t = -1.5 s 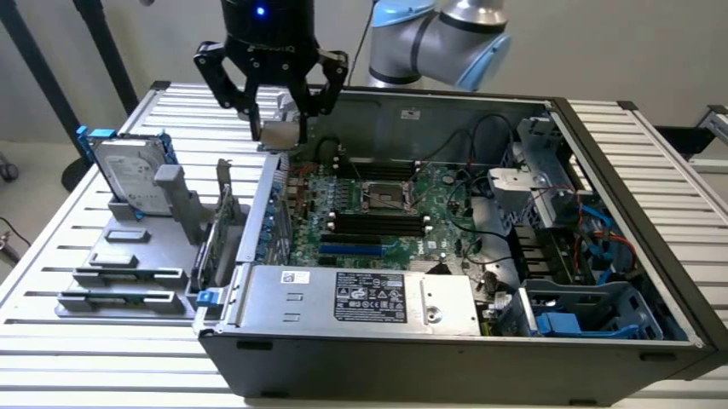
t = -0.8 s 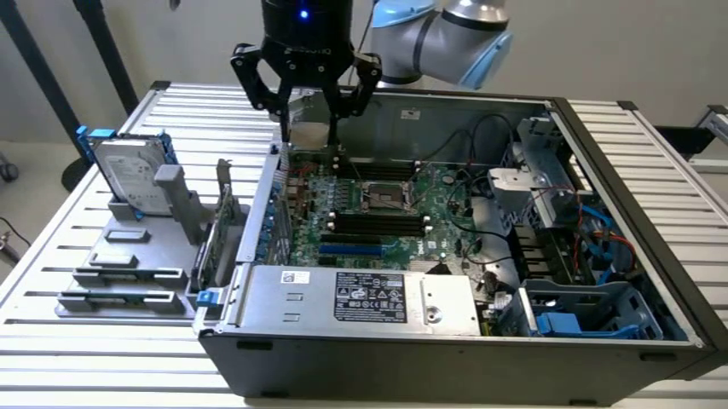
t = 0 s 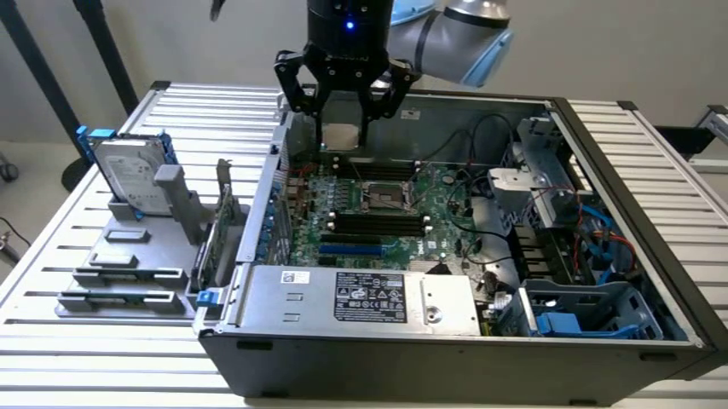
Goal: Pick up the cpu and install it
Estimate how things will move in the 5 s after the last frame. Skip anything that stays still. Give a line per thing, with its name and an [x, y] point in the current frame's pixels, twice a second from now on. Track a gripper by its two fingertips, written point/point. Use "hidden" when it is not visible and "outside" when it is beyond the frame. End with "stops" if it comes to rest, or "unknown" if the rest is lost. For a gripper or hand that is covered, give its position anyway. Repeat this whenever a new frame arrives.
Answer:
square silver CPU chip: [340, 136] [354, 136] [367, 135] [381, 134] [387, 132] stops
gripper: [359, 141]/[321, 139] [374, 140]/[338, 138] [386, 139]/[352, 137] [398, 138]/[365, 136] [405, 136]/[374, 134] stops

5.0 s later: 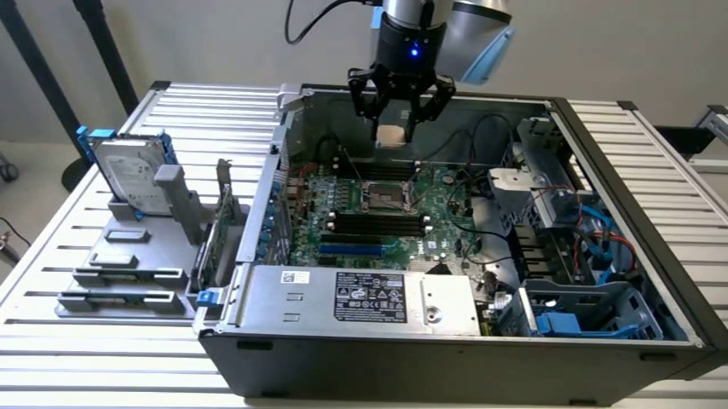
square silver CPU chip: [390, 136] [391, 137] [391, 138] [391, 139] [392, 140] [393, 142] [393, 144] [393, 146] [393, 148] stops
gripper: [405, 139]/[375, 138] [405, 140]/[375, 137] [406, 142]/[376, 137] [406, 144]/[377, 138] [407, 146]/[378, 139] [407, 148]/[379, 139] [407, 151]/[380, 140] [407, 153]/[381, 141] [407, 155]/[383, 142] stops

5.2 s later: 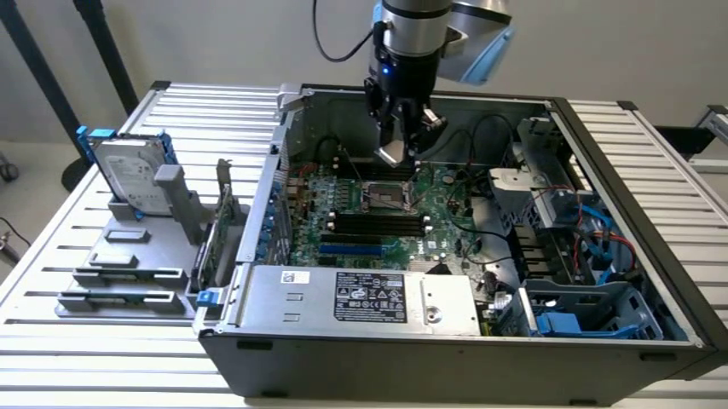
square silver CPU chip: [394, 153] [394, 155] [394, 158] [394, 160] [395, 163] [395, 165] [395, 167] [396, 169] [393, 172] [391, 175] [388, 178]
gripper: [406, 161]/[387, 145] [406, 164]/[388, 147] [405, 167]/[390, 149] [405, 170]/[391, 151] [404, 173]/[393, 154] [403, 176]/[394, 157] [402, 179]/[396, 159] [400, 181]/[396, 162] [394, 184]/[390, 165] [391, 187]/[389, 167] [390, 189]/[389, 169]

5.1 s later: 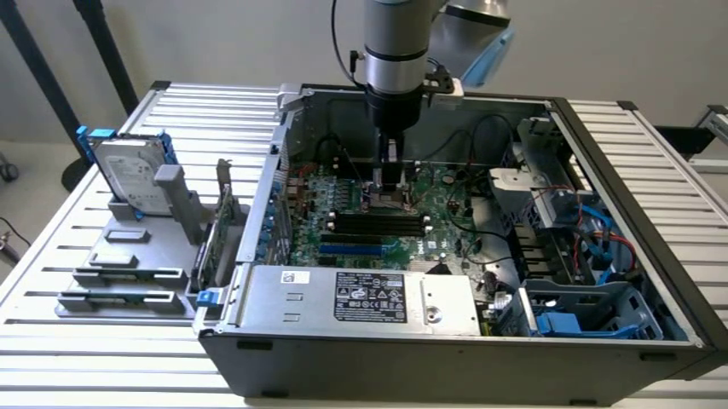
square silver CPU chip: [388, 178] [387, 181] [387, 183] [387, 184] [387, 186] [387, 188] stops
gripper: [389, 190]/[389, 170] [387, 192]/[387, 172] [387, 194]/[387, 174] [387, 195]/[386, 175] [387, 196]/[386, 176] [386, 199]/[385, 179] [386, 201]/[385, 181] stops

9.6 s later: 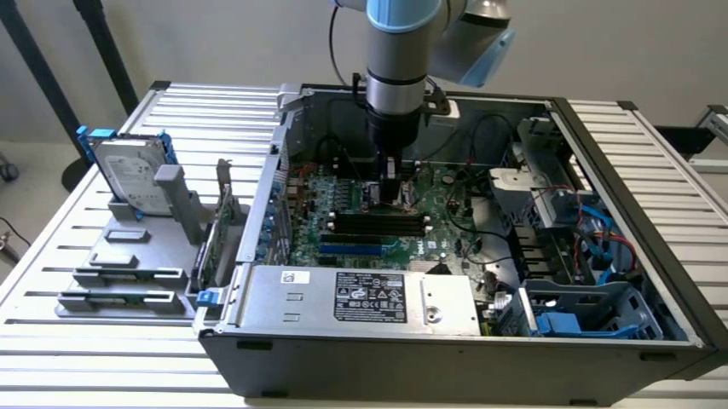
gripper: [386, 206]/[385, 183] [385, 201]/[384, 178] [378, 196]/[378, 174] [366, 191]/[366, 177] [357, 184]/[357, 180] [357, 179]/[357, 179] [357, 179]/[357, 179] [357, 179]/[357, 179] [357, 179]/[357, 179] [367, 178]/[367, 178] [381, 174]/[381, 174]

